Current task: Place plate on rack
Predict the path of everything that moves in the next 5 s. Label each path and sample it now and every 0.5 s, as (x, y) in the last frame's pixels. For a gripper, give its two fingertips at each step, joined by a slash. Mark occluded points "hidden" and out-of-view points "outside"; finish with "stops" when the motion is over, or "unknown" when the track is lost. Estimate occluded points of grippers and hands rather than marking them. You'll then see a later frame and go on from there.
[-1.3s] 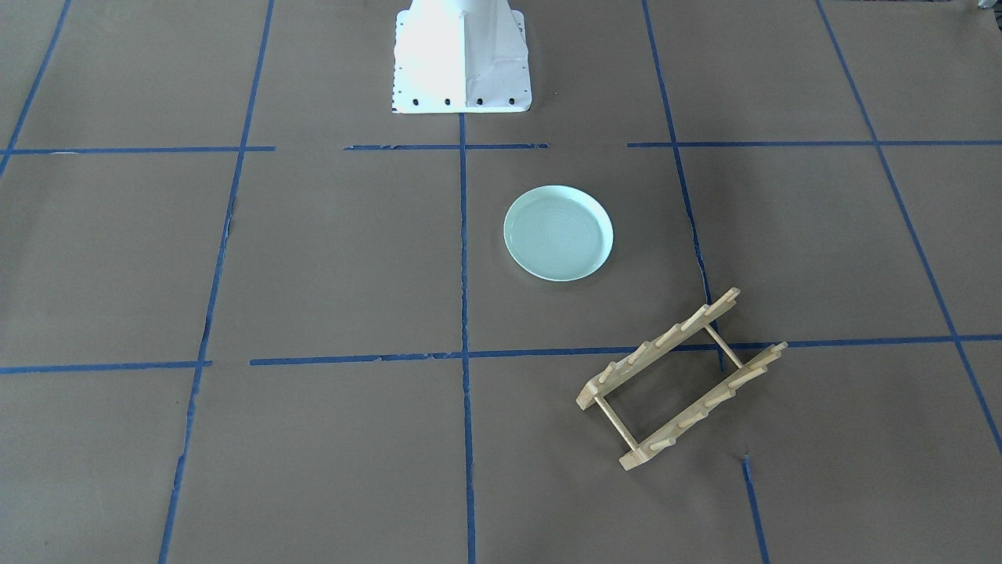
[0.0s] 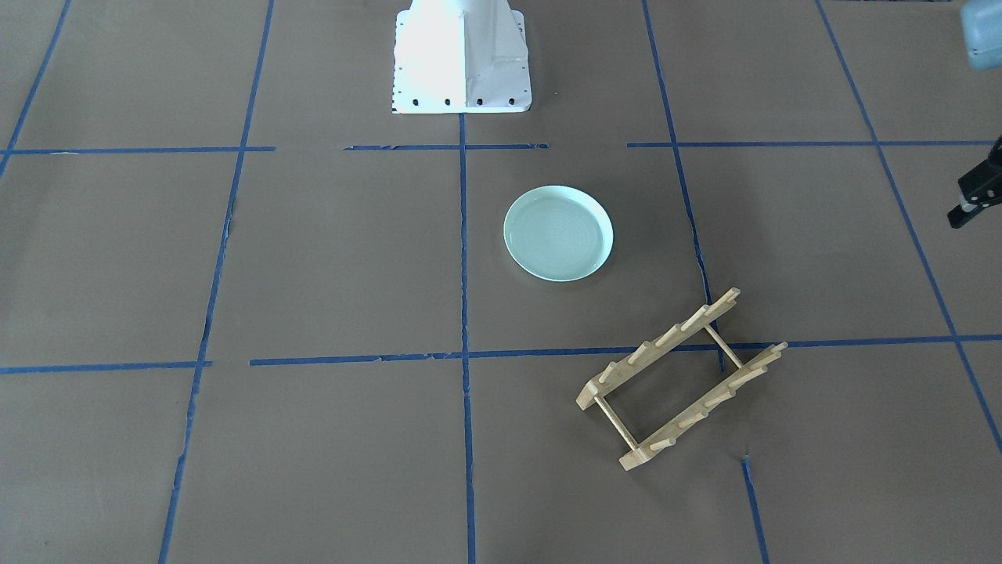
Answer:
light green plate: (559, 233) (559, 233) (559, 233) (559, 233) (559, 233) (559, 233) (559, 232) (559, 229) (551, 227) (514, 225) (531, 251)
robot's left gripper: outside/(951, 223) (807, 241)/(740, 239) (621, 247)/(560, 261) (539, 244)/(486, 266) (529, 235)/(484, 254) (528, 234)/(492, 248) (524, 239)/(504, 246) (510, 243)/(509, 243) (494, 230)/(493, 230) (453, 193)/(451, 193) (480, 188)/(478, 187)

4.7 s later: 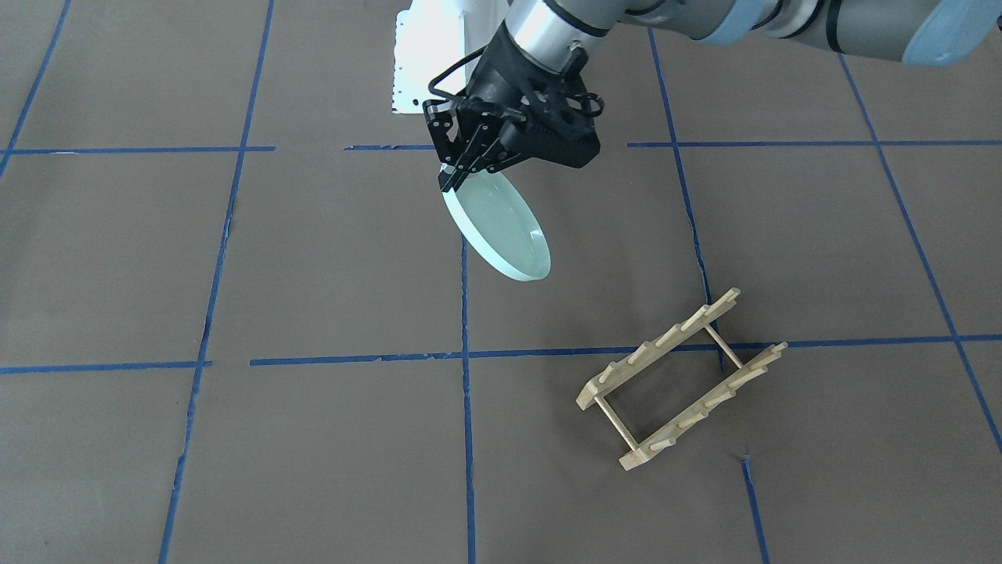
light green plate: (496, 224) (561, 274) (626, 324) (691, 374) (693, 384) (691, 392) (670, 393) (656, 393) stops
robot's left gripper: (447, 188)/(446, 187) (532, 203)/(531, 202) (643, 292)/(643, 292) (697, 336)/(696, 335) (705, 355)/(705, 355) (690, 360)/(690, 359) (682, 363)/(678, 359) (697, 365)/(668, 353) (785, 338)/(731, 334) (958, 299)/(881, 291) outside

